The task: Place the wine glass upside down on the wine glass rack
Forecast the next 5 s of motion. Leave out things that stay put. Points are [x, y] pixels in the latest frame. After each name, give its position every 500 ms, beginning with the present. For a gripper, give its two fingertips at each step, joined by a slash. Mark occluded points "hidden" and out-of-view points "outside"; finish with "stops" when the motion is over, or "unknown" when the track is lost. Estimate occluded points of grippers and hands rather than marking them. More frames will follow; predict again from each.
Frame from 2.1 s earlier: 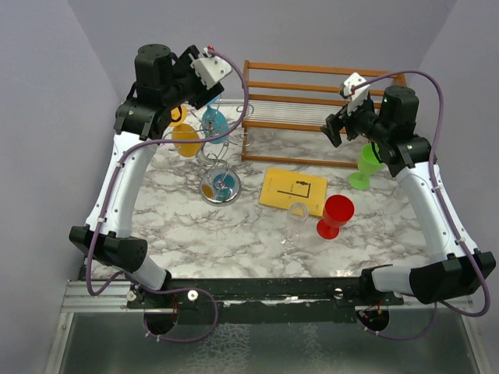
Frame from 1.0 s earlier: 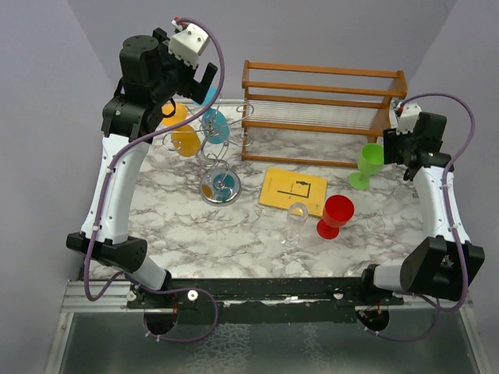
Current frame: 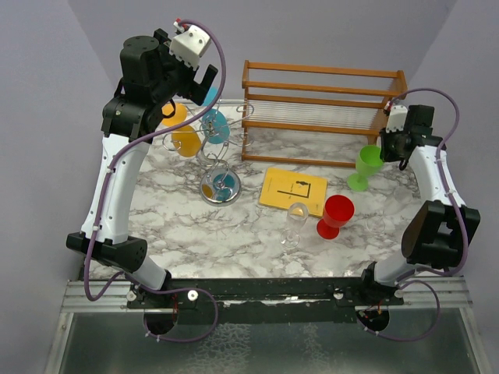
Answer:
green wine glass: [366, 166] [357, 150] [343, 129] [325, 102] [313, 86] [310, 90] [305, 93] [291, 89] [274, 77] [266, 81] [263, 114]
robot's left gripper: [178, 56]/[209, 79] [175, 57]/[207, 78] [179, 55]/[212, 75] [220, 67]/[243, 77] [260, 86]/[275, 89] [274, 96]/[277, 96] [269, 92]/[269, 92] [247, 77]/[248, 77] [221, 49]/[222, 49] [236, 58]/[237, 59] [241, 81]/[241, 81]
robot's right gripper: [381, 156]/[384, 156] [378, 147]/[379, 146] [346, 116]/[347, 115] [335, 79]/[336, 77] [333, 71]/[334, 70] [334, 75]/[334, 74] [326, 87]/[336, 75] [327, 102]/[348, 79] [320, 139]/[339, 119] [317, 153]/[334, 133] [317, 153]/[334, 133]

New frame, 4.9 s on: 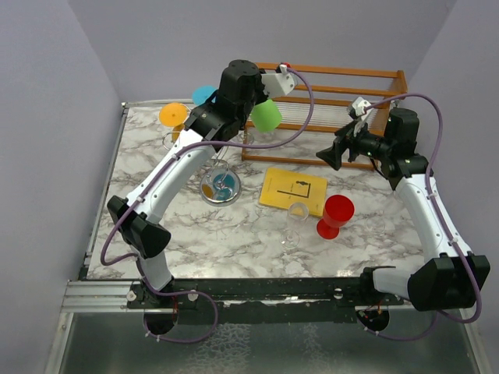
green wine glass: [264, 113] [253, 125] [248, 131] [245, 134] [245, 136] [252, 137] [258, 138] [259, 138] [254, 138] [246, 136] [245, 133]
robot's left gripper: [242, 79]/[242, 80] [237, 92]/[237, 93] [232, 98]/[232, 98] [230, 102]/[231, 102] [234, 104]/[234, 105] [244, 106]/[245, 107] [250, 106]/[250, 107] [244, 103]/[245, 104] [239, 105]/[240, 107] [234, 101]/[237, 106] [233, 108]/[235, 114]

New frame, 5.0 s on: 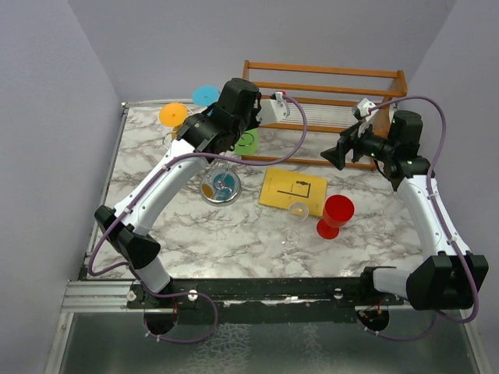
red wine glass: [335, 216] [335, 216] [335, 216] [335, 216] [335, 216] [338, 207] [344, 191] [349, 178] [328, 111] [314, 90] [310, 93]
robot's left gripper: [234, 107]/[236, 113] [230, 108]/[232, 115] [230, 99]/[238, 115] [226, 91]/[246, 122] [226, 94]/[245, 124] [225, 94]/[245, 125] [224, 95]/[244, 125] [222, 93]/[243, 123] [214, 85]/[241, 106] [237, 84]/[258, 97] [256, 91]/[268, 97]
robot's right gripper: [321, 153]/[339, 134] [322, 152]/[340, 133] [330, 151]/[350, 130] [334, 174]/[348, 154] [341, 198]/[352, 182] [341, 204]/[344, 199] [344, 198]/[345, 197] [355, 163]/[356, 162] [346, 100]/[347, 99] [338, 77]/[339, 75] [334, 80]/[335, 78]

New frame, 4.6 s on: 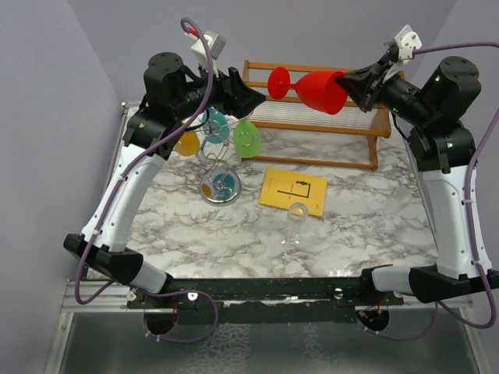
red wine glass: [313, 90] [310, 94] [307, 99] [303, 101] [289, 101] [263, 96] [227, 122] [192, 165] [178, 187] [185, 176] [189, 169]
robot's left gripper: [246, 86]/[264, 96] [259, 91]/[268, 95] [266, 93]/[269, 95] [267, 95]/[267, 96] [253, 90]/[254, 90] [226, 75]/[227, 75] [191, 84]/[192, 85] [161, 125]/[161, 126] [160, 149]/[160, 151] [175, 137]/[175, 138] [182, 133]/[183, 134]
robot's right gripper: [336, 77]/[337, 76] [333, 80]/[334, 79] [330, 84]/[331, 83] [327, 89]/[329, 85] [321, 104]/[342, 76] [321, 132]/[343, 105] [313, 157]/[332, 132] [312, 162]/[330, 136] stops

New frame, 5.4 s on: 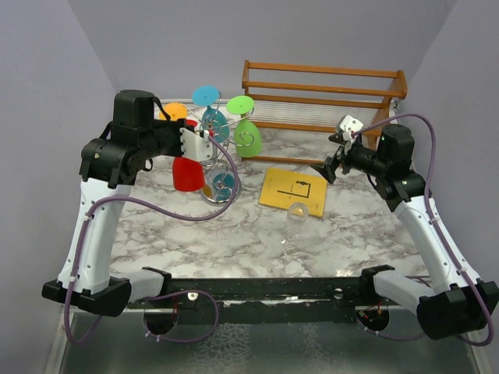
red wine glass: [188, 164] [184, 161] [177, 164] [178, 167] [179, 172] [181, 172] [183, 170] [179, 166] stops
robot's left gripper: [181, 128]/[181, 129] [178, 126]/[178, 127] [172, 129]/[172, 130] [167, 134]/[167, 135] [172, 136]/[172, 137] [177, 139]/[177, 141] [178, 140]/[179, 150] [179, 134]/[180, 152] [180, 139]/[181, 159] [179, 122]/[189, 146] [153, 94]/[185, 121]
robot's right gripper: [311, 164]/[328, 138] [310, 164]/[327, 139] [310, 165]/[327, 139] [311, 165]/[328, 140] [311, 165]/[328, 139] [311, 165]/[328, 139] [311, 165]/[328, 139] [311, 165]/[329, 139] [312, 165]/[329, 139] [317, 158]/[335, 132] [302, 198]/[305, 173]

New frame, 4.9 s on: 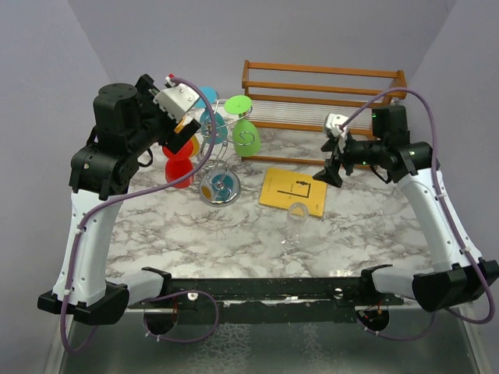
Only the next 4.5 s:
clear champagne flute: [295, 224] [295, 224] [295, 225] [296, 214] [303, 185] [315, 140] [327, 94] [315, 89] [306, 94] [304, 96]
robot's left gripper: [158, 98]/[187, 126] [152, 94]/[184, 120] [151, 93]/[183, 119] [149, 90]/[182, 115] [151, 84]/[186, 107] [170, 79]/[203, 100] [201, 70]/[228, 86] [231, 74]/[247, 82] [253, 89]/[262, 92] [259, 91]/[259, 92]
robot's right gripper: [312, 178]/[319, 151] [294, 207]/[294, 190] [293, 207]/[293, 204] [296, 198]/[296, 197] [316, 172]/[316, 170] [357, 128]/[359, 127] [358, 85]/[360, 84] [345, 77]/[347, 75] [338, 80]/[340, 78] [336, 83]/[337, 81]

